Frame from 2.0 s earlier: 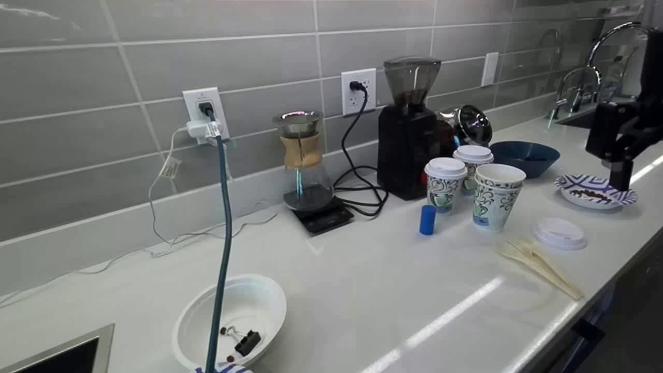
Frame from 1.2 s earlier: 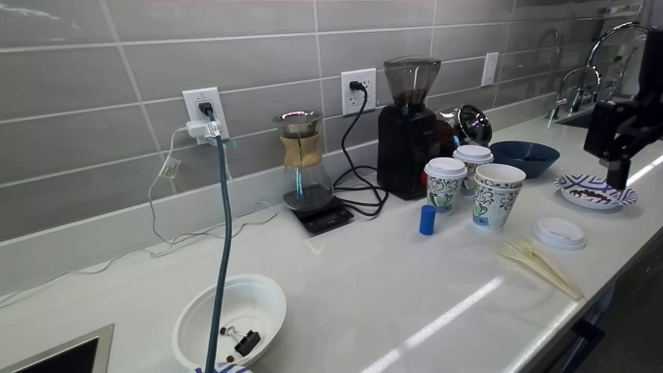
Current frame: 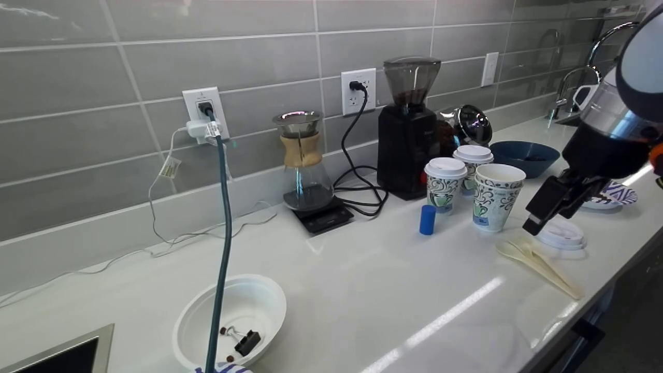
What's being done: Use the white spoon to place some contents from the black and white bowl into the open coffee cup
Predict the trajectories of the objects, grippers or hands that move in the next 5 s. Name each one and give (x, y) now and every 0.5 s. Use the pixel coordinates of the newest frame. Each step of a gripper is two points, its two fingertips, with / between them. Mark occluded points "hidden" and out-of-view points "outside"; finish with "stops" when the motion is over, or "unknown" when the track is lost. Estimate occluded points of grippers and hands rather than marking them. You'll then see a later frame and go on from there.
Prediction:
white plastic spoon: (536, 268) (536, 268) (536, 268) (536, 268) (536, 268) (532, 268) (549, 269) (584, 269) hidden hidden hidden
gripper: (561, 216)/(530, 231) (550, 239)/(525, 254) (541, 250)/(522, 260) (538, 257)/(523, 264) (534, 262)/(521, 268) (528, 265)/(522, 268) (537, 266)/(533, 267) (608, 257)/(602, 258) outside outside outside

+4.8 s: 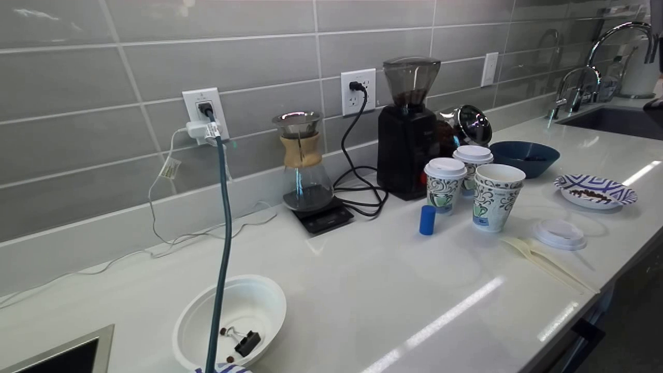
white plastic spoon: hidden hidden hidden (626, 181) (623, 184) (621, 188) (619, 192) (624, 193) (621, 192) (616, 191) (611, 190)
gripper: outside outside (646, 167)/(640, 169) (623, 181)/(618, 183) (613, 189)/(607, 191) (609, 191)/(604, 193) (615, 191)/(610, 193) (621, 191)/(616, 193) (619, 191)/(614, 193) (618, 193)/(612, 195) (612, 191)/(607, 193)

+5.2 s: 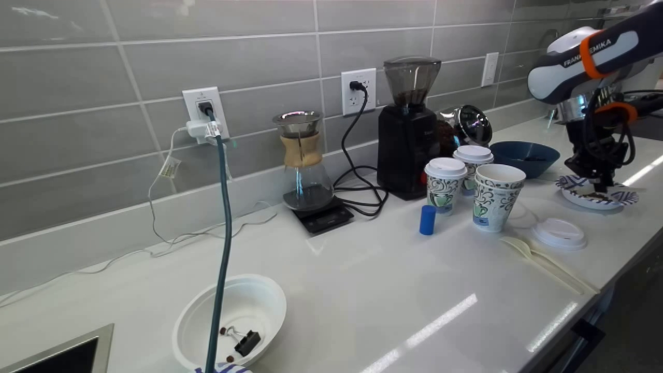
white plastic spoon: (609, 190) (609, 190) (611, 191) (611, 192) (608, 192) (600, 193) (587, 193) (574, 192) (566, 190) (561, 189) (556, 189)
patterned paper bowl: (597, 193) (597, 193) (597, 193) (596, 193) (594, 193) (587, 192) (575, 191) (562, 188) (562, 188) (559, 188) (555, 188)
dark coffee beans: (576, 192) (576, 192) (576, 192) (575, 192) (574, 191) (567, 190) (556, 190) (546, 187) (540, 185) (536, 185) (532, 184)
gripper: (608, 190)/(603, 192) (607, 190)/(602, 192) (610, 191)/(605, 193) (609, 193)/(604, 195) (605, 192)/(600, 194) (597, 193)/(593, 195) (587, 194)/(582, 195) (574, 193)/(569, 194) (563, 193)/(559, 193) (556, 192)/(552, 192) (552, 190)/(549, 190)

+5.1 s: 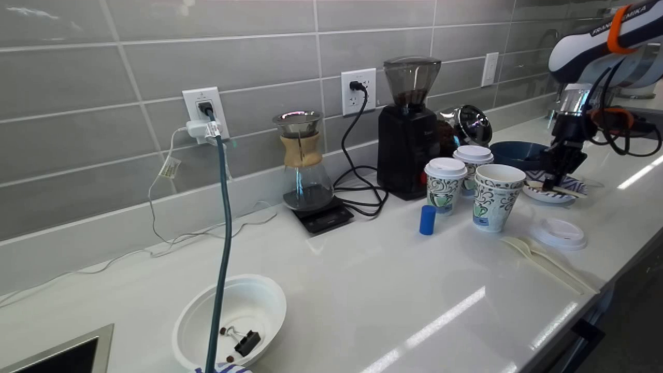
white plastic spoon: (554, 189) (563, 189) (582, 189) (591, 172) (600, 155) (583, 139) (570, 137) (551, 147) (540, 160) (550, 158) (556, 153)
dark coffee beans: (530, 183) (536, 183) (549, 181) (554, 165) (559, 148) (539, 136) (525, 134) (508, 144) (502, 158) (511, 160) (519, 159)
gripper: (552, 190)/(549, 190) (560, 191)/(557, 191) (575, 189)/(573, 190) (590, 179)/(589, 180) (596, 157)/(596, 157) (576, 142)/(576, 142) (562, 140)/(561, 140) (548, 147)/(547, 147) (537, 163)/(534, 163) (546, 161)/(542, 161) (554, 155)/(549, 157)

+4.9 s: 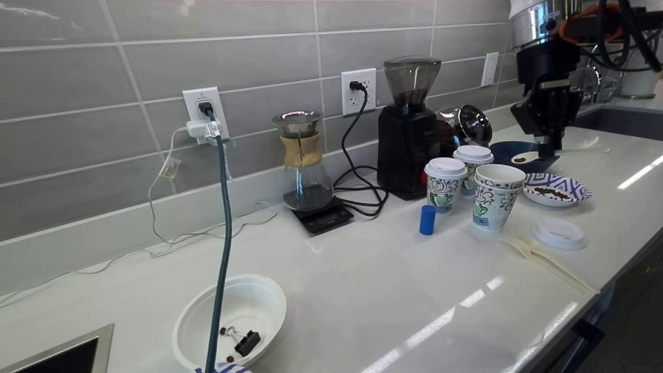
white plastic spoon: (557, 153) (548, 147) (542, 144) (538, 141) (535, 141) (550, 161) (565, 182) (571, 192) (582, 192) (581, 187) (573, 180)
gripper: (554, 156)/(548, 157) (547, 153)/(541, 155) (538, 155)/(532, 158) (531, 154)/(524, 158) (539, 139)/(533, 142) (547, 153)/(543, 154) (562, 184)/(558, 184) (568, 194)/(564, 194) (576, 193)/(571, 192) (576, 187)/(571, 186) (572, 180)/(567, 180)

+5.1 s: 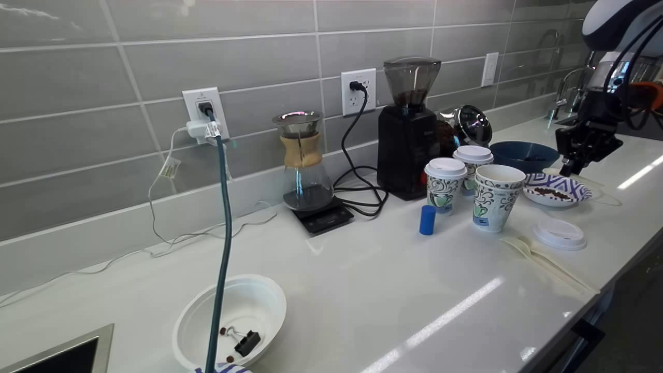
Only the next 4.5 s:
white plastic spoon: (571, 177) (569, 183) (565, 187) (560, 190) (555, 194) stops
gripper: (571, 178)/(566, 177) (567, 185)/(562, 184) (559, 190)/(554, 189) (558, 195)/(551, 194) (578, 187)/(552, 183) (605, 163)/(570, 162) (607, 165)/(574, 165) (635, 173)/(600, 173) outside/(646, 176) outside

